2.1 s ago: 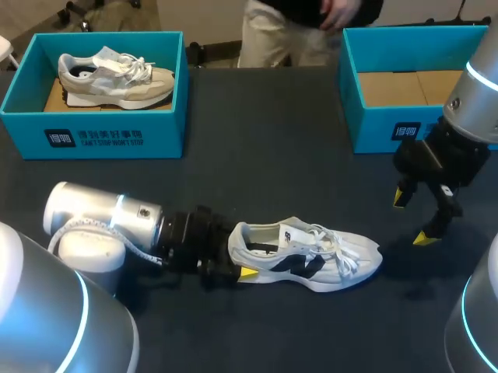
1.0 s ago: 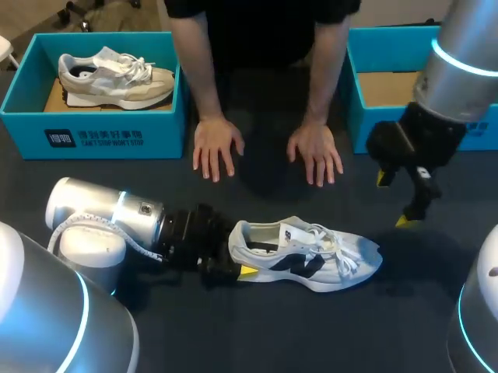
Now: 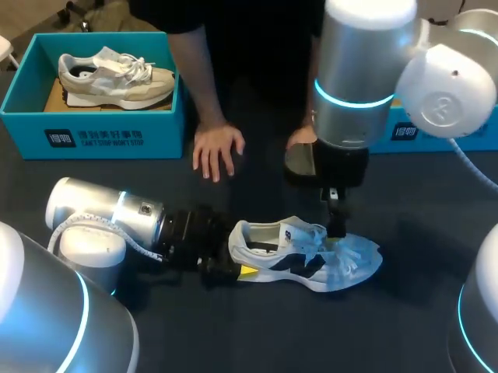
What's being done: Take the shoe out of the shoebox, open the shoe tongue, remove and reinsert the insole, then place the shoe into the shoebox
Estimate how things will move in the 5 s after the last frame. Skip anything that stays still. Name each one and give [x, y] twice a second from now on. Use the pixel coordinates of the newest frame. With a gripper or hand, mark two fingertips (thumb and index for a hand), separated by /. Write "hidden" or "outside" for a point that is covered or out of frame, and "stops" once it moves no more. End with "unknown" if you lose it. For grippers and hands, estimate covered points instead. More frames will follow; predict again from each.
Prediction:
hand on the left: [240, 154]/[231, 175] [240, 154]/[231, 175] [242, 154]/[232, 174] outside outside outside outside outside [210, 10]/[205, 14] [212, 30]/[211, 37] [219, 40]/[213, 54]
hand on the right: [289, 159]/[309, 183] [291, 159]/[309, 183] [289, 156]/[306, 179] outside outside outside outside outside [351, 8]/[355, 12] [330, 14]/[332, 22] [333, 22]/[336, 34]
robot's right gripper: [333, 240]/[328, 203] [312, 235]/[321, 200] [278, 240]/[309, 214] [270, 242]/[314, 230] [265, 236]/[312, 231] [262, 240]/[307, 234] [270, 238]/[313, 230] [277, 241]/[319, 233] [281, 247]/[323, 239] [294, 242]/[336, 236] [302, 236]/[338, 233]

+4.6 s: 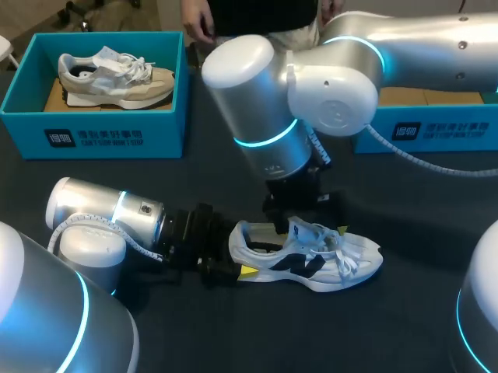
hand on the left: [212, 35]/[212, 43] [220, 42]/[213, 56] [228, 48]/[214, 70] [226, 47]/[216, 68] [226, 47]/[212, 71] [227, 47]/[213, 70] [227, 47]/[213, 70] outside outside outside outside
hand on the right: [325, 16]/[327, 24] [335, 23]/[338, 37] [344, 31]/[349, 50] [342, 31]/[349, 50] [342, 31]/[348, 50] [342, 31]/[349, 50] [342, 30]/[349, 50] outside outside outside outside
robot's right gripper: [296, 240]/[339, 235] [302, 236]/[336, 234] [302, 233]/[320, 233] [322, 224]/[323, 224] [355, 230]/[357, 229] [371, 238]/[372, 238] [366, 234]/[383, 237] [343, 208]/[381, 203] [323, 195]/[333, 185] [308, 194]/[308, 194] [292, 222]/[292, 222]

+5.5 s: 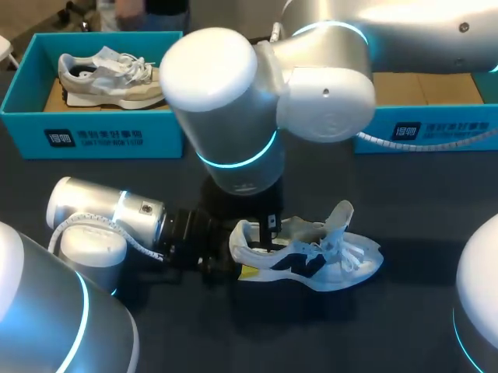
robot's right gripper: [277, 230]/[277, 230] [271, 239]/[271, 239] [277, 240]/[277, 240] [285, 245]/[285, 245] [289, 248]/[289, 248] [294, 249]/[294, 249] [298, 253]/[300, 239] [300, 256]/[301, 244] [299, 260]/[299, 255] [297, 264]/[298, 263] [295, 257]/[295, 257]

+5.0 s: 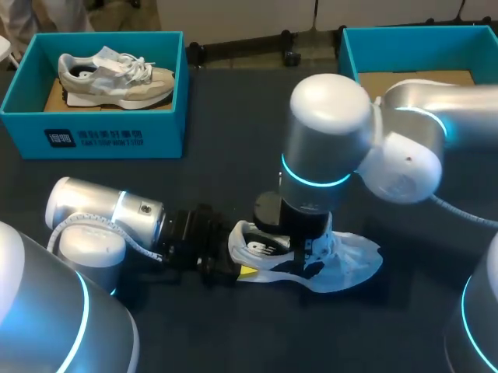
robot's right gripper: [295, 257]/[295, 257] [300, 255]/[300, 254] [301, 251]/[301, 251] [306, 248]/[306, 247] [307, 243]/[307, 242] [309, 243]/[307, 233] [292, 238]/[290, 229] [280, 238]/[279, 232] [275, 232]/[275, 232] [283, 222]/[283, 222] [282, 228]/[281, 218]

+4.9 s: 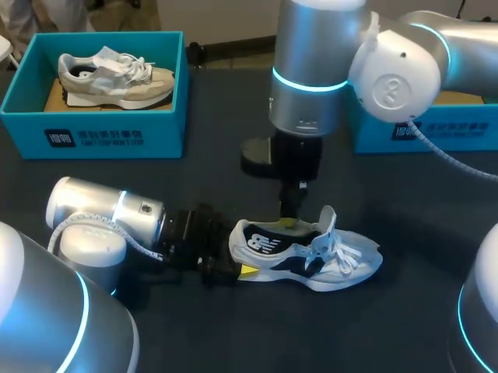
black insole: [303, 250] [303, 250] [303, 250] [303, 250] [303, 250] [304, 249] [304, 248] [302, 248] [298, 247] [294, 247] [287, 244]
robot's right gripper: [286, 225]/[285, 218] [277, 235]/[278, 225] [275, 239]/[278, 228] [277, 243]/[279, 233] [277, 245]/[278, 238] [278, 241]/[278, 241] [287, 240]/[287, 240] [283, 242]/[283, 241] [273, 238]/[273, 237] [269, 235]/[268, 235] [256, 233]/[256, 233]

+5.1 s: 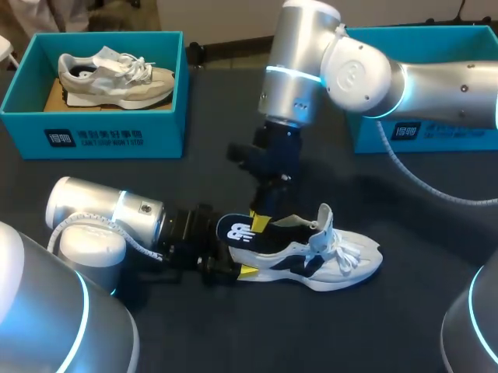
black insole: [286, 244] [286, 242] [286, 242] [286, 242] [286, 242] [286, 242] [286, 242] [286, 242] [284, 240] [279, 235] [275, 230]
robot's right gripper: [256, 232]/[255, 232] [261, 230]/[255, 227] [270, 221]/[263, 217] [284, 218]/[276, 214] [284, 224]/[276, 219] [280, 232]/[274, 227] [277, 241]/[272, 237] [272, 241]/[269, 238] [266, 238]/[266, 237] [269, 226]/[269, 226] [246, 213]/[246, 212]

